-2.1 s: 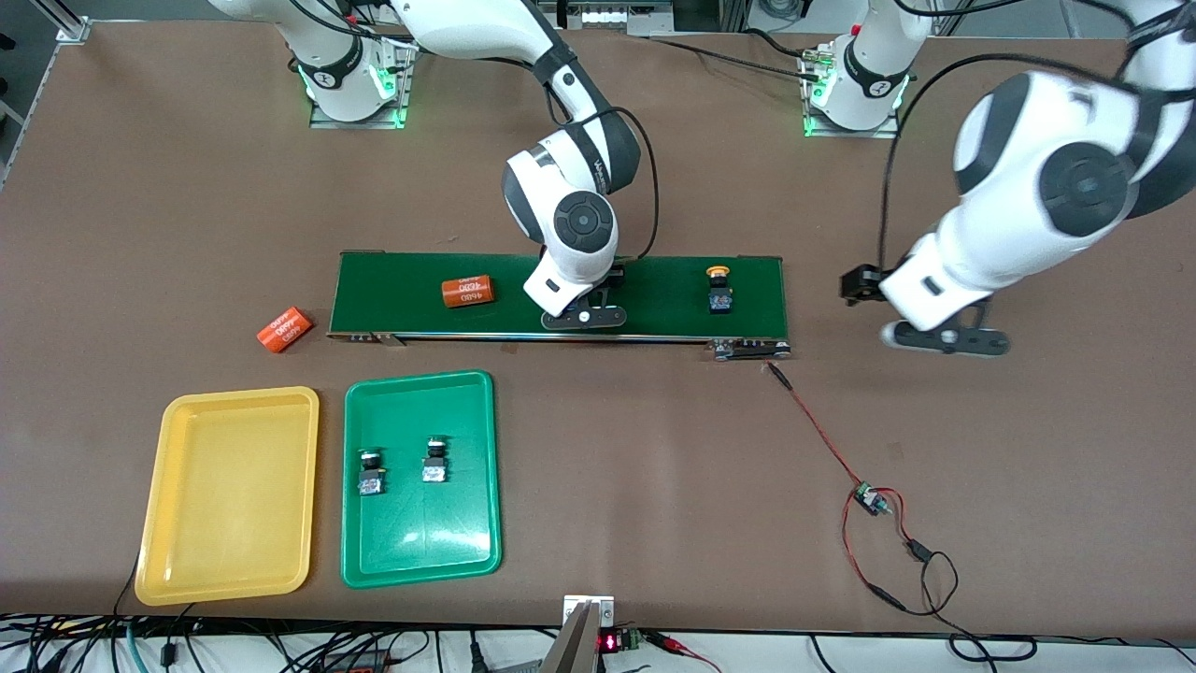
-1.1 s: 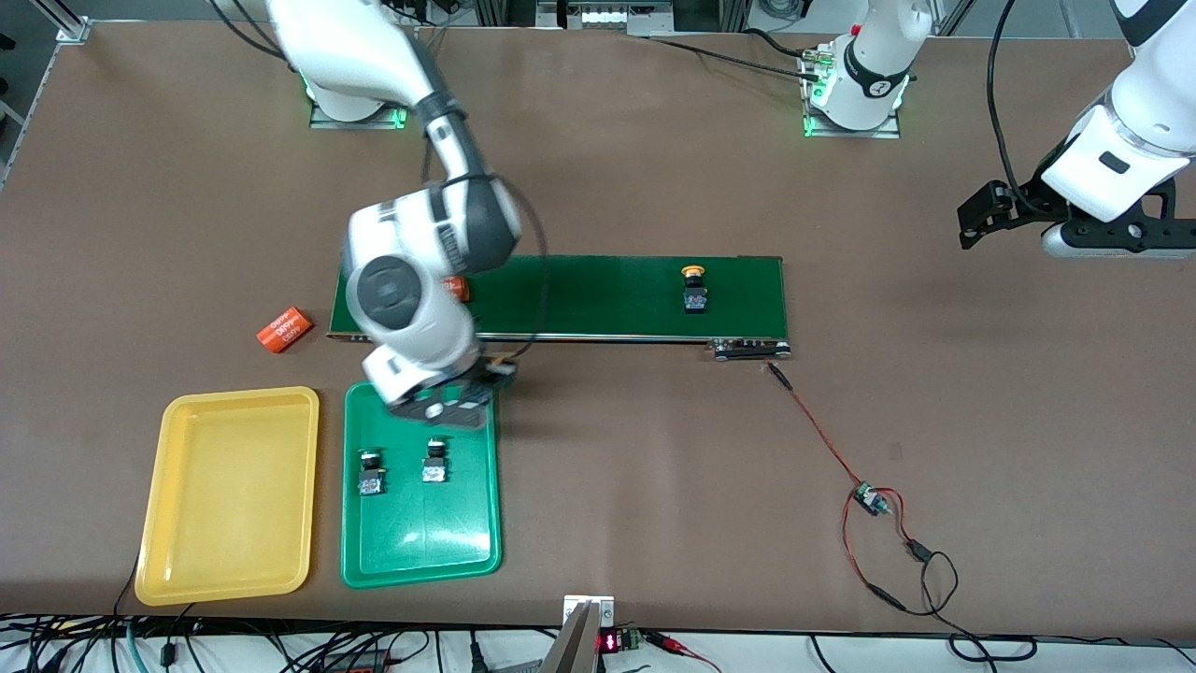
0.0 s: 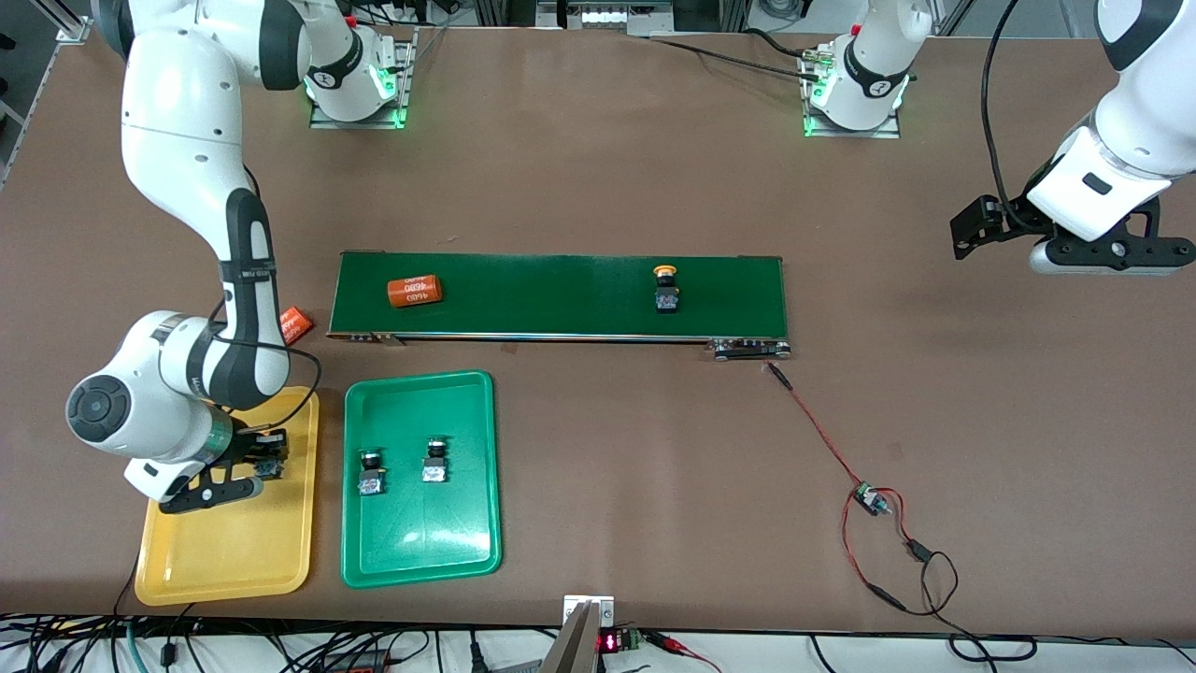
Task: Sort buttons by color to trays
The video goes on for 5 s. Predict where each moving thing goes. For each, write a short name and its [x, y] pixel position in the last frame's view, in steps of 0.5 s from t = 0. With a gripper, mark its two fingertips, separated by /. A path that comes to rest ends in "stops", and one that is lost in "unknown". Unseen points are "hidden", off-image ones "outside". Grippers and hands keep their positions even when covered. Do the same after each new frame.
yellow-capped push button: [667, 288] [655, 288] [644, 288] [631, 288] [624, 288] hidden hidden hidden [323, 428] [246, 439] [209, 445]
orange cylinder: [415, 290] [402, 292] [391, 292] hidden [367, 292] [355, 292] [346, 292] hidden hidden [312, 346] [323, 351]
robot's right gripper: [255, 458]/[279, 454] [253, 466]/[302, 452] [332, 410]/[390, 408] [488, 339]/[545, 339] [561, 291]/[614, 295] [577, 274]/[627, 281] [585, 294]/[613, 299] [547, 342]/[570, 349] [372, 422]/[396, 428] [227, 450]/[252, 448] [193, 458]/[217, 448]

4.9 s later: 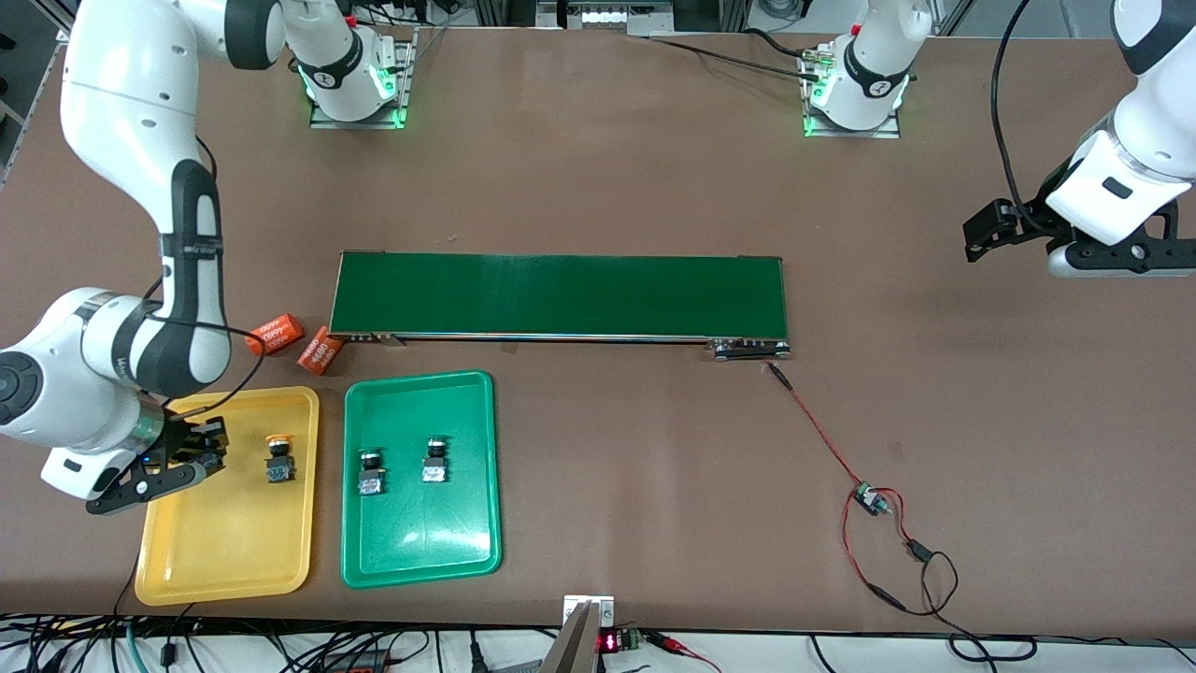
yellow-capped push button: [206, 443] [220, 452] [232, 461] stops
robot's right gripper: [194, 458]/[219, 449] [207, 463]/[228, 451] [202, 478]/[243, 452] [141, 439]/[200, 415] [166, 401]/[229, 389] [129, 336]/[196, 336] [1, 233]/[84, 241] [33, 265]/[112, 271] [35, 252]/[116, 256] [41, 235]/[120, 240] [47, 233]/[125, 239]

